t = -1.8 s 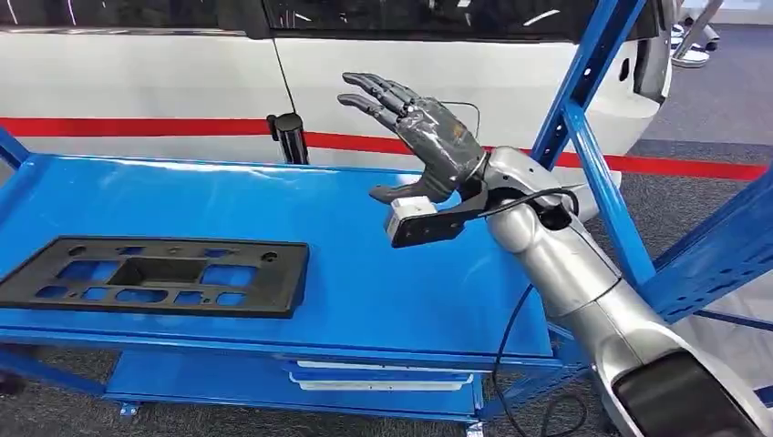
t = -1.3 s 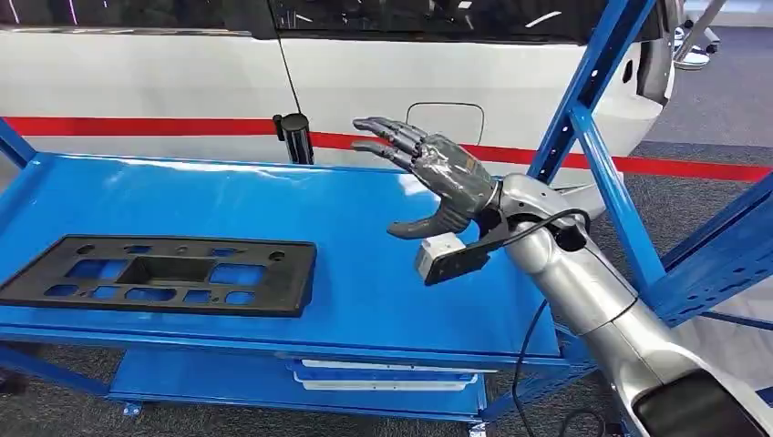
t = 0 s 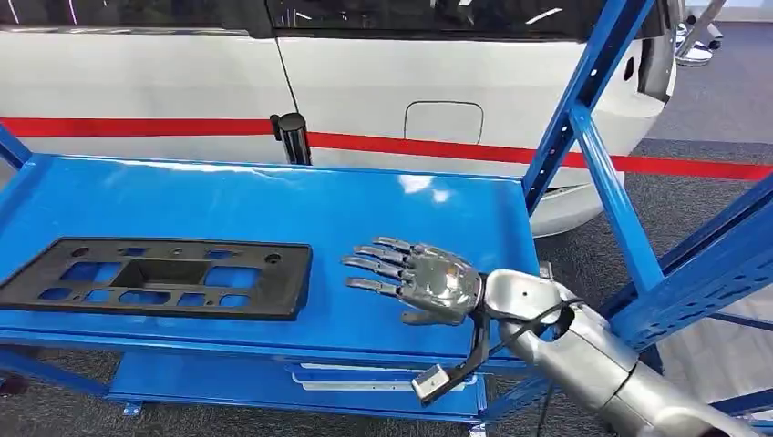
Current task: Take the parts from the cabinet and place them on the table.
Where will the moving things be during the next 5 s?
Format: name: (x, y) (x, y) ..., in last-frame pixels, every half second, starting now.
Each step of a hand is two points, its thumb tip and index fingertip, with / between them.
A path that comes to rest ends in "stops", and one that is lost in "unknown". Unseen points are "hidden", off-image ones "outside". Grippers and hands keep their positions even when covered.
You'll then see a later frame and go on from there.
right robot hand: (402, 317)/(347, 282) (383, 327)/(331, 296) (371, 327)/(315, 299) (346, 334)/(287, 310) (322, 338)/(264, 317) (303, 331)/(244, 310) (294, 326)/(239, 304) (286, 317)/(234, 295) (286, 310)/(240, 281) (281, 304)/(233, 274) (279, 301)/(244, 278)

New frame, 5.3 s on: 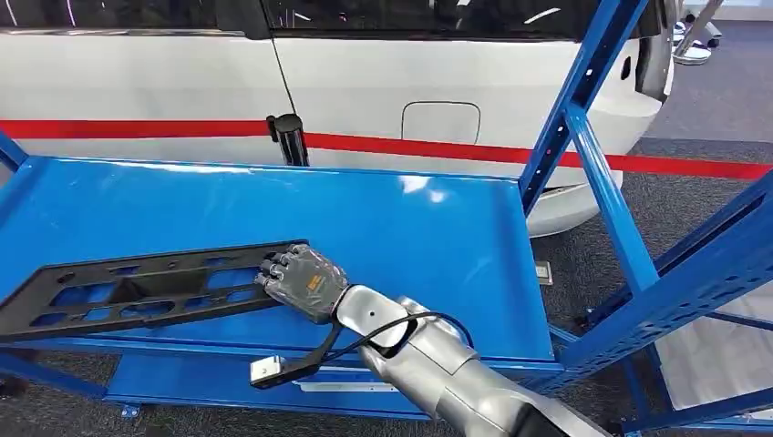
black plastic license plate bracket: (158, 289) (147, 281) (149, 214) (162, 171) (183, 158) (206, 162) (226, 170) (237, 173) stops
right robot hand: (275, 296)/(258, 281) (268, 285)/(251, 270) (285, 218)/(265, 200) (308, 179)/(287, 159) (330, 171)/(310, 148) (349, 178)/(331, 154) (361, 187)/(345, 164) (366, 191)/(351, 168) stops

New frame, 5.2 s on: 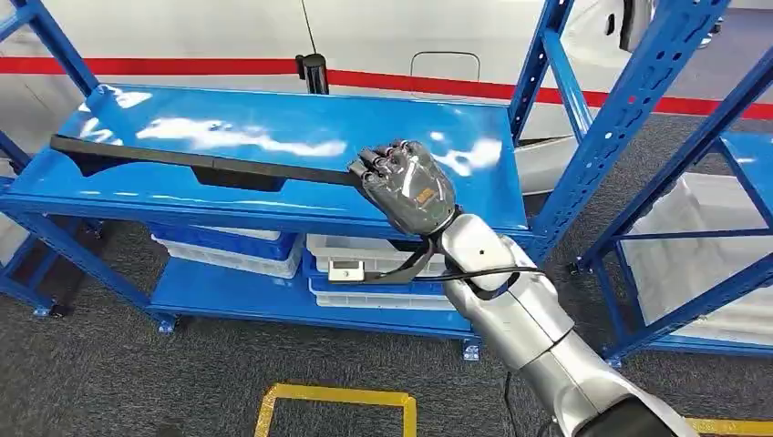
black plastic license plate bracket: (237, 171) (226, 173) (214, 185) (217, 191) (208, 194) (194, 192) (196, 193) (195, 196) (192, 199) (194, 203) (194, 212)
right robot hand: (365, 191)/(350, 168) (361, 194)/(347, 171) (356, 202)/(343, 179) (351, 206)/(336, 182) (342, 204)/(326, 180) (333, 202)/(317, 179) (334, 203)/(318, 180) (330, 205)/(314, 181) (324, 208)/(307, 183) (324, 211)/(307, 187) (320, 219)/(304, 196)

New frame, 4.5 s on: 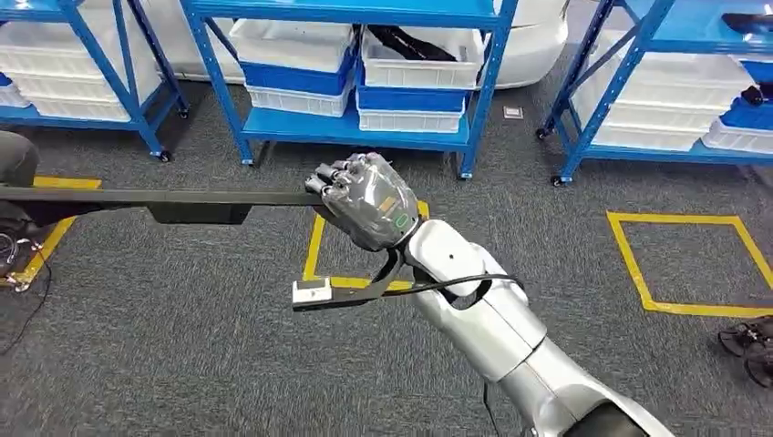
black plastic license plate bracket: (194, 203) (194, 212) (193, 217) (178, 217) (175, 219) (179, 219) (185, 218) (194, 221) (199, 220) stops
right robot hand: (324, 211)/(307, 187) (320, 219)/(304, 196) (317, 224)/(300, 201) (306, 226)/(289, 204) (300, 226)/(283, 203) (301, 226)/(284, 203) (302, 226)/(285, 203) (308, 227)/(291, 205) stops

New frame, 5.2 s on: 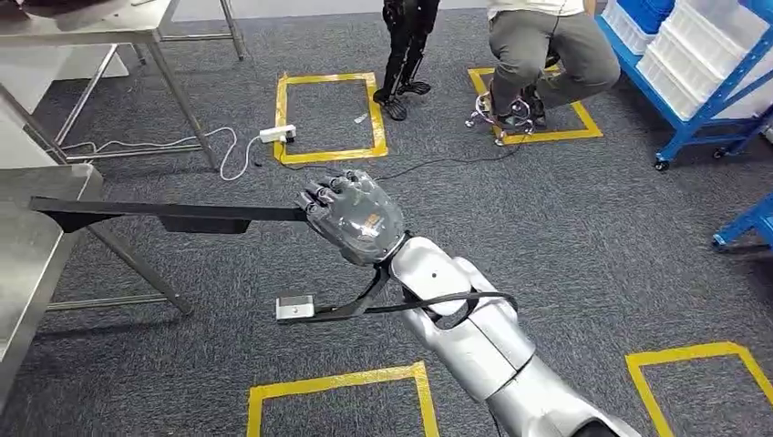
black plastic license plate bracket: (203, 216) (186, 217) (190, 220) (195, 223) (193, 218) (197, 217) (188, 218) (193, 220) (198, 221) (201, 221) (205, 219)
right robot hand: (314, 225)/(297, 202) (301, 225)/(284, 203) (302, 226)/(285, 204) (303, 227)/(286, 205) (307, 225)/(290, 203) (303, 225)/(287, 203) (298, 222)/(283, 200) (300, 224)/(284, 202) (302, 226)/(285, 205) (303, 228)/(286, 207) (310, 225)/(294, 204)

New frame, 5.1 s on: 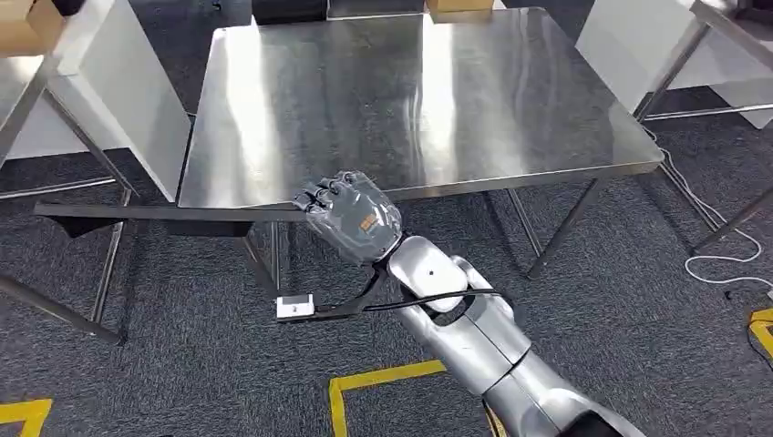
black plastic license plate bracket: (205, 218) (236, 193) (298, 164) (310, 158) (316, 171) (309, 170) (313, 172) (331, 165) (383, 159) (441, 166) (510, 177)
right robot hand: (312, 225)/(296, 203) (337, 204)/(322, 182) (383, 185)/(371, 163) (394, 180)/(382, 158) (395, 191)/(383, 169) (389, 191)/(377, 169) (391, 192)/(379, 170) (413, 188)/(401, 167) (468, 191)/(460, 169) (520, 208)/(515, 182) (591, 223)/(592, 183)

